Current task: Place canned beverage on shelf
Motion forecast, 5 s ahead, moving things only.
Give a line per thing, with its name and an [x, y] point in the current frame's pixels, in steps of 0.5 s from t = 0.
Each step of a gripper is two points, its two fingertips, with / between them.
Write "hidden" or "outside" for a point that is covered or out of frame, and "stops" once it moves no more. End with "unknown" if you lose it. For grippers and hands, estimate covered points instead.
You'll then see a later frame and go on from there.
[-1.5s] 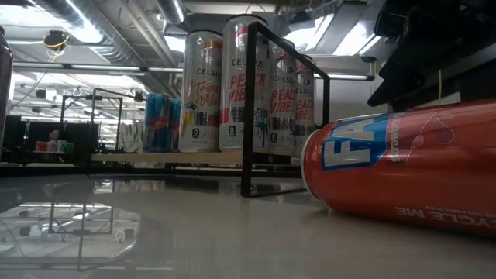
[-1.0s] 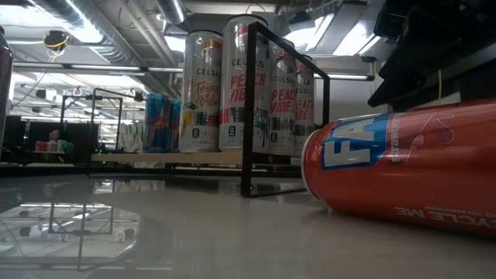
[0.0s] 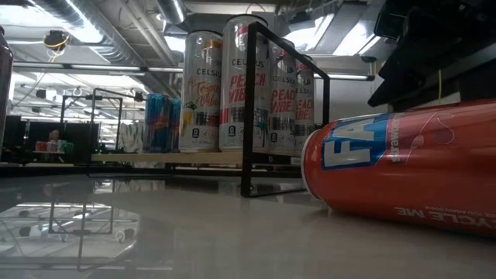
blue Red Bull can: hidden hidden hidden [115, 101] [121, 109] [126, 117] stops
robot's left gripper: outside [25, 50]/[18, 34] [91, 72]/[89, 62] [118, 97]/[116, 91] [128, 110]/[127, 105] [127, 112]/[128, 108] [130, 112]/[131, 108] [130, 112]/[131, 107] [128, 112]/[130, 108] [127, 103]/[129, 99] [125, 89]/[128, 85]

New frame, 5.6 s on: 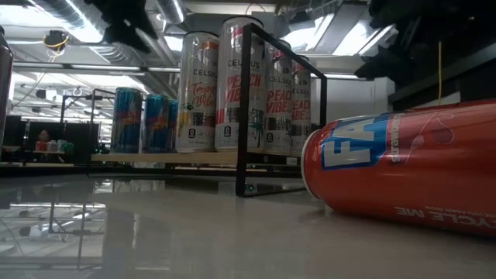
robot's left gripper: [151, 53]/[158, 42] [164, 43]/[169, 24] [191, 26]/[193, 6] [201, 6]/outside [201, 2]/outside stops
robot's right gripper: [367, 27]/[355, 74] [371, 5]/[362, 65] outside/[370, 11] outside/[404, 70] [411, 65]/[411, 116] [415, 101]/[418, 139] [410, 123]/[415, 151] [420, 143]/[431, 155] [412, 131]/[411, 142] [412, 153]/[406, 161] [412, 171]/[407, 175]

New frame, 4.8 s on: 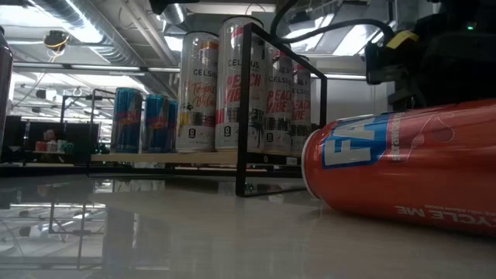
robot's left gripper: [201, 1]/outside [201, 1]/outside [201, 1]/outside [201, 1]/outside [201, 1]/outside [201, 1]/outside [201, 1]/outside [201, 1]/outside [201, 1]/outside outside outside
robot's right gripper: [414, 167]/[408, 171] [401, 169]/[399, 171] [401, 177]/[399, 176] [401, 178]/[399, 178] [408, 180]/[403, 181] [427, 185]/[415, 188] [400, 178]/[397, 180] [398, 177]/[396, 179] [408, 120]/[403, 139] [396, 22]/[390, 65] outside

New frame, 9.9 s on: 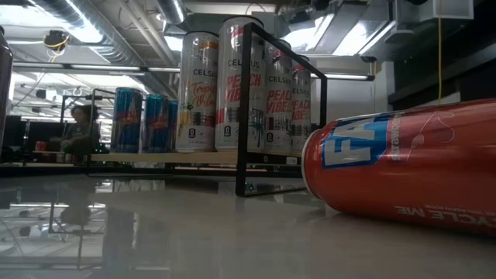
red Fanta can: hidden hidden hidden hidden hidden hidden hidden hidden [157, 19] [155, 66] [157, 86]
robot's left gripper: outside outside outside outside outside outside outside outside [170, 21]/[177, 7] [167, 72]/[173, 58] [170, 94]/[171, 83]

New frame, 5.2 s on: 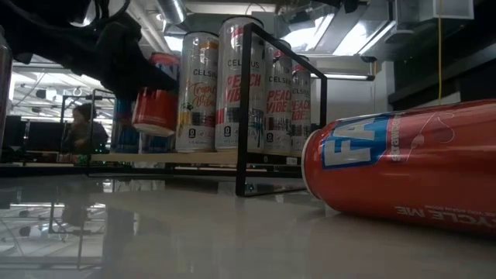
red Fanta can: [157, 95] [160, 102] [163, 109] [164, 114] stops
robot's left gripper: [173, 96]/[175, 86] [180, 111]/[184, 103] [177, 125]/[183, 120] [177, 124]/[184, 119] [178, 125]/[185, 117] [179, 105]/[186, 92] [178, 79]/[184, 59] [173, 42]/[171, 12] [159, 40]/[155, 23] [141, 69]/[139, 62] [137, 101]/[138, 96]
robot's right gripper: outside outside outside outside outside outside outside outside/[299, 2] outside/[300, 3] outside/[300, 5] outside/[300, 8]

